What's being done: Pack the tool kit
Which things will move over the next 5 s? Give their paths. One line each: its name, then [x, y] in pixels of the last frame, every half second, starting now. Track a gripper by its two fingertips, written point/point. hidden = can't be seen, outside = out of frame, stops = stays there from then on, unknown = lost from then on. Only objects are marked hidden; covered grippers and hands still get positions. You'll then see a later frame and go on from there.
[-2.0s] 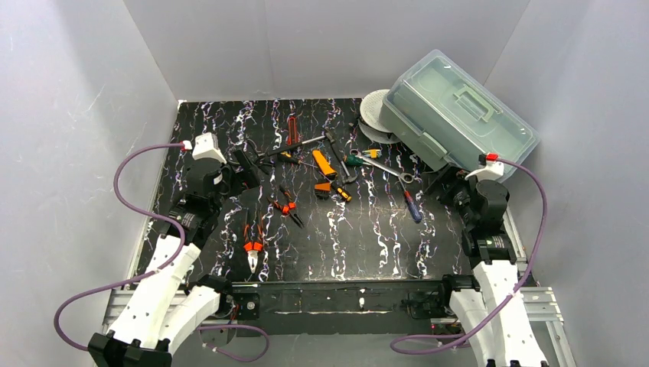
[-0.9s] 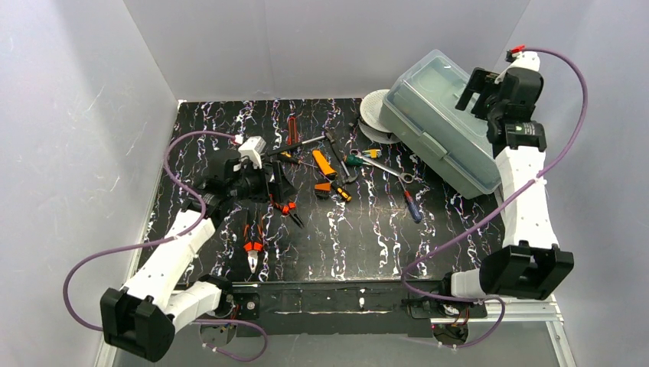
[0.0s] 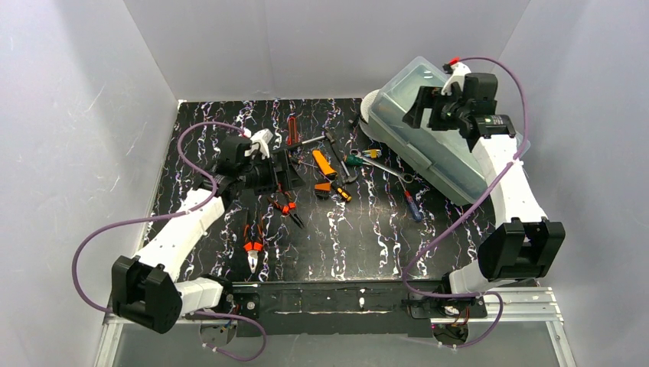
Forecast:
translucent green toolbox: [446, 131] [434, 134] [434, 134] [443, 141] [454, 150] [463, 157] [459, 159] stops
blue and red screwdriver: [409, 200] [409, 200] [409, 200] [409, 200] [409, 200] [408, 200] [398, 207] [389, 209] [381, 207] [376, 208] [353, 209]
left gripper: [289, 155]/[297, 189] [294, 151]/[302, 184] [302, 106]/[317, 139] [321, 110]/[340, 140] [342, 117]/[364, 146] [361, 126]/[385, 153] [351, 138]/[362, 171] [332, 149]/[336, 186] [305, 160]/[307, 198] [289, 170]/[289, 208] [283, 175]/[283, 212]
right gripper: [405, 121]/[430, 129] [405, 124]/[432, 133] [430, 111]/[453, 121] [435, 123]/[456, 135] [438, 137]/[458, 151] [441, 151]/[459, 167] [436, 165]/[455, 181] [414, 174]/[430, 196] [377, 177]/[385, 210] [358, 173]/[370, 211] [335, 175]/[346, 211]

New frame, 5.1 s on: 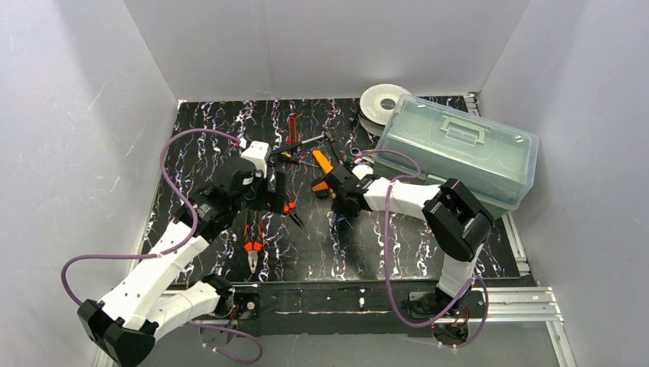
blue and red screwdriver: [345, 210] [290, 196] [253, 171] hidden hidden hidden hidden hidden hidden [246, 173] [245, 174]
large orange combination pliers: [253, 241] [253, 241] [253, 241] [253, 241] [253, 241] [253, 241] [250, 241] [245, 243] [241, 246] [241, 246] [244, 231]
small orange needle-nose pliers: [288, 207] [287, 208] [285, 208] [285, 208] [285, 208] [285, 208] [267, 207] [241, 207] [223, 210] [201, 212] [218, 198]
hex key set in orange holder: [320, 189] [283, 174] [278, 171] hidden hidden [278, 171] hidden [280, 171] stops
yellow and black screwdriver: [334, 192] [288, 182] [283, 182] hidden [292, 180] stops
left gripper: [282, 175]/[282, 213] [273, 171]/[274, 207] [269, 169]/[273, 203] [297, 169]/[301, 199] [297, 163]/[300, 186] [270, 162]/[268, 190] [291, 162]/[291, 188] [283, 168]/[274, 196] [273, 157]/[262, 191] [262, 207]/[251, 245] [242, 165]/[240, 199]
right gripper: [328, 176]/[339, 211] [291, 154]/[294, 188] [281, 129]/[283, 158] [342, 121]/[342, 152] [377, 142]/[381, 167] [412, 163]/[431, 176] [410, 168]/[430, 181] [408, 170]/[429, 184] [407, 171]/[427, 185] [404, 172]/[425, 187] [398, 170]/[421, 184]

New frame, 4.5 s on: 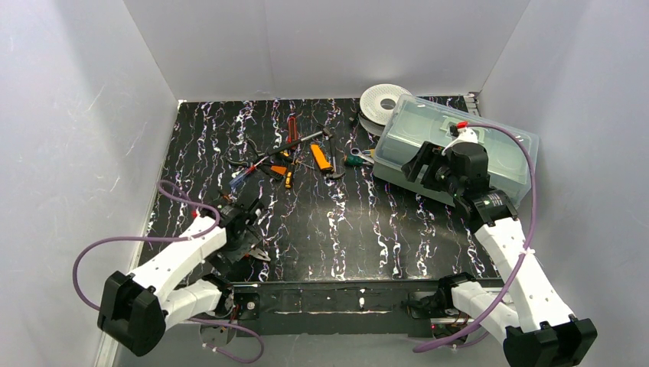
translucent green toolbox: [455, 155] [455, 155] [455, 155] [455, 155] [455, 156] [450, 168] [436, 195] [437, 196] [438, 197] [417, 193] [384, 190]
large orange combination pliers: [241, 246] [245, 230] [246, 221] stops
small orange needle-nose pliers: [201, 212] [219, 197] [229, 189] hidden [223, 182] hidden [223, 178] [223, 178] [223, 178] hidden hidden
left gripper: [262, 208]/[250, 246] [241, 163]/[240, 198] [254, 133]/[259, 164] [312, 124]/[321, 154] [309, 125]/[318, 153] [304, 132]/[313, 159] [335, 162]/[339, 189] [333, 166]/[340, 199] [363, 162]/[370, 196] [343, 138]/[351, 172] [323, 122]/[335, 153]
right gripper: [404, 172]/[425, 188] [398, 170]/[420, 184] [403, 157]/[426, 170] [427, 125]/[448, 136] [450, 98]/[466, 110] [454, 113]/[471, 126] [450, 134]/[467, 151] [451, 140]/[468, 155] [444, 140]/[463, 155] [416, 137]/[436, 151] [391, 139]/[412, 150]

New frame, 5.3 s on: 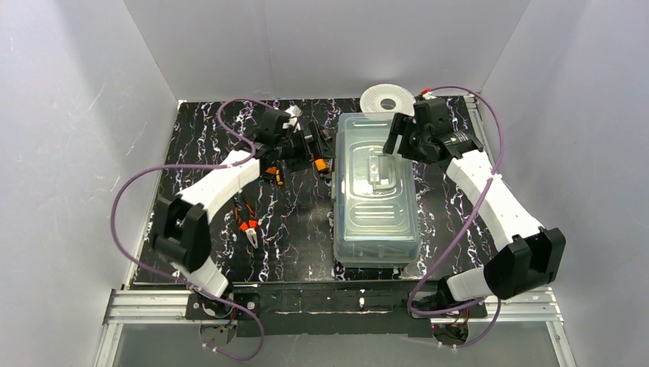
translucent green toolbox: [376, 190] [375, 199] [375, 200] [382, 198] [383, 198] [383, 200] [381, 208] [377, 199] [385, 197] [388, 194] [383, 191]
left gripper: [316, 126]/[328, 156] [315, 165]/[332, 187] [327, 178]/[329, 205] [335, 185]/[334, 206] [330, 182]/[329, 204] [322, 181]/[324, 204] [312, 186]/[324, 212] [325, 192]/[335, 210] [336, 196]/[346, 213] [337, 185]/[348, 204] [330, 173]/[341, 189]
right gripper: [384, 151]/[406, 158] [388, 163]/[410, 173] [390, 160]/[414, 171] [393, 156]/[418, 168] [395, 158]/[420, 170] [396, 163]/[421, 175] [395, 170]/[420, 184] [386, 157]/[414, 172] [390, 151]/[418, 167] [399, 153]/[425, 170] [407, 169]/[432, 186]

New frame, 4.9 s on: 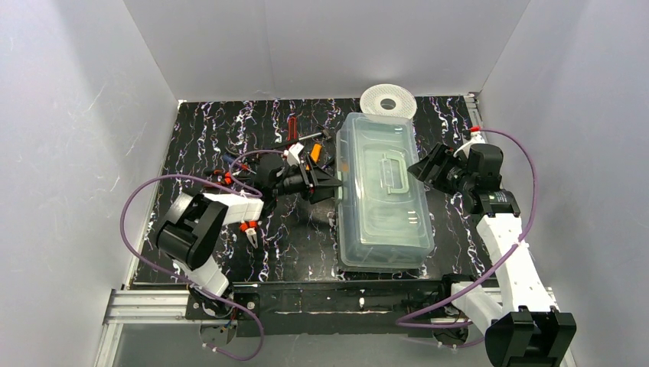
translucent green toolbox: [383, 191] [380, 191] [376, 196] [376, 199] [371, 201] [371, 201] [371, 200] [368, 196] stops
left gripper: [331, 174]/[342, 190] [325, 164]/[338, 184] [308, 149]/[325, 177] [319, 150]/[335, 181] [326, 151]/[342, 184] [302, 148]/[314, 184] [290, 148]/[299, 185] [293, 151]/[302, 187] [301, 152]/[315, 185] [313, 149]/[331, 181] [349, 134]/[364, 173]
right gripper: [408, 169]/[432, 186] [404, 170]/[430, 186] [400, 174]/[427, 189] [402, 183]/[425, 194] [398, 189]/[422, 196] [391, 187]/[414, 193] [387, 182]/[410, 191] [385, 174]/[412, 188] [385, 175]/[415, 191] [389, 179]/[420, 194] [406, 178]/[433, 195]

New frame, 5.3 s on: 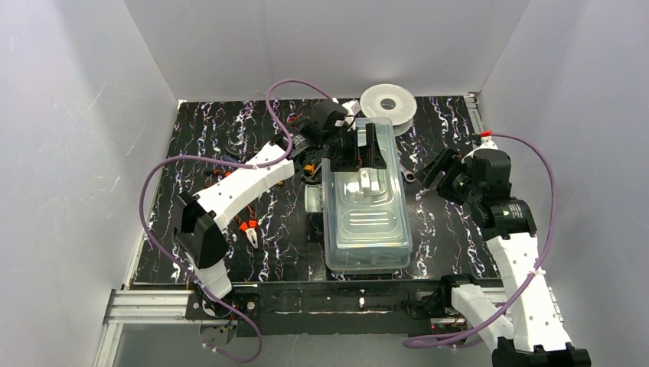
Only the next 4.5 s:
translucent green toolbox: [365, 196] [365, 196] [365, 196] [365, 196] [367, 195] [369, 195] [370, 194] [374, 192] [379, 189] [381, 189]
left gripper: [372, 125]/[385, 167] [380, 120]/[392, 161] [391, 119]/[402, 160] [392, 123]/[405, 161] [378, 124]/[401, 158] [368, 124]/[399, 155] [354, 117]/[387, 148] [332, 126]/[356, 160] [320, 168]/[323, 204] [323, 185]/[329, 222]
right gripper: [417, 177]/[442, 196] [421, 179]/[445, 197] [423, 180]/[446, 197] [423, 181]/[446, 199] [402, 178]/[429, 192] [385, 177]/[412, 188] [382, 177]/[398, 184] [389, 172]/[395, 176] [406, 165]/[409, 169] [407, 165]/[410, 169]

